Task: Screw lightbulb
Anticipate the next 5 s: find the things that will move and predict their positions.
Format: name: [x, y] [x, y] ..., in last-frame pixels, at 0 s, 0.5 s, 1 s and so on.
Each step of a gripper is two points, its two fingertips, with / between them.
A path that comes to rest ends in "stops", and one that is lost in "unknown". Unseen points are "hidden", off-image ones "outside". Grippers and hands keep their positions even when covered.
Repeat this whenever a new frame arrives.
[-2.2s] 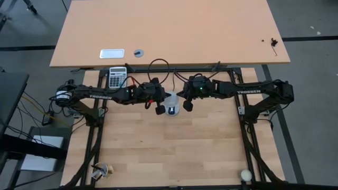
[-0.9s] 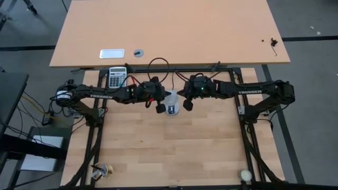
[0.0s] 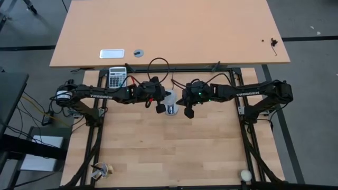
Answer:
robot's right gripper: [177, 103]/[177, 103] [177, 93]/[177, 93] [176, 95]/[176, 95] [176, 103]/[176, 103] [176, 94]/[176, 94] [176, 97]/[176, 96] [176, 94]/[176, 94] [174, 96]/[174, 96] [174, 103]/[174, 103] [176, 93]/[176, 93] [174, 98]/[174, 98]

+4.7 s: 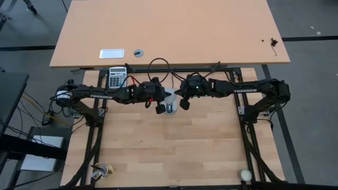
robot's right gripper: [175, 94]/[175, 94] [173, 102]/[173, 102] [177, 92]/[177, 92] [176, 96]/[176, 96] [176, 102]/[176, 101] [178, 92]/[179, 92] [177, 93]/[177, 93] [175, 101]/[175, 101] [178, 92]/[178, 92] [177, 94]/[177, 94] [174, 104]/[174, 104]

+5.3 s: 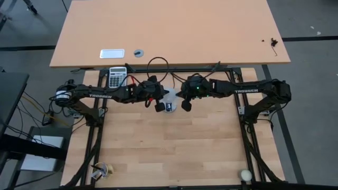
robot's right gripper: [176, 95]/[177, 94] [176, 95]/[177, 94] [174, 99]/[174, 99] [177, 93]/[177, 92] [175, 99]/[175, 99] [176, 95]/[176, 95] [175, 94]/[175, 94] [174, 104]/[174, 104] [176, 92]/[176, 92] [175, 96]/[175, 96] [173, 101]/[173, 101]

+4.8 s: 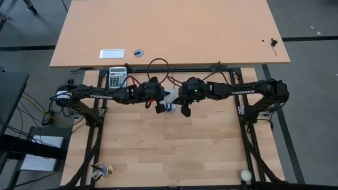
robot's right gripper: [173, 103]/[173, 103] [177, 92]/[177, 92] [176, 97]/[176, 97] [176, 97]/[176, 97] [176, 94]/[176, 94] [175, 101]/[175, 101] [176, 95]/[176, 94] [175, 92]/[175, 92] [174, 99]/[174, 99] [175, 93]/[175, 93] [175, 95]/[175, 94]

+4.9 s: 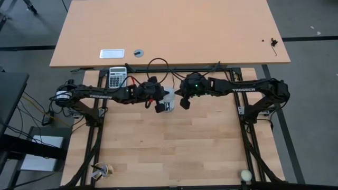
robot's right gripper: [175, 94]/[175, 94] [173, 103]/[173, 103] [176, 93]/[176, 92] [175, 95]/[175, 95] [173, 99]/[173, 98] [176, 91]/[176, 90] [176, 92]/[176, 92] [176, 91]/[176, 91] [176, 93]/[176, 92] [172, 98]/[172, 97] [172, 101]/[172, 100]

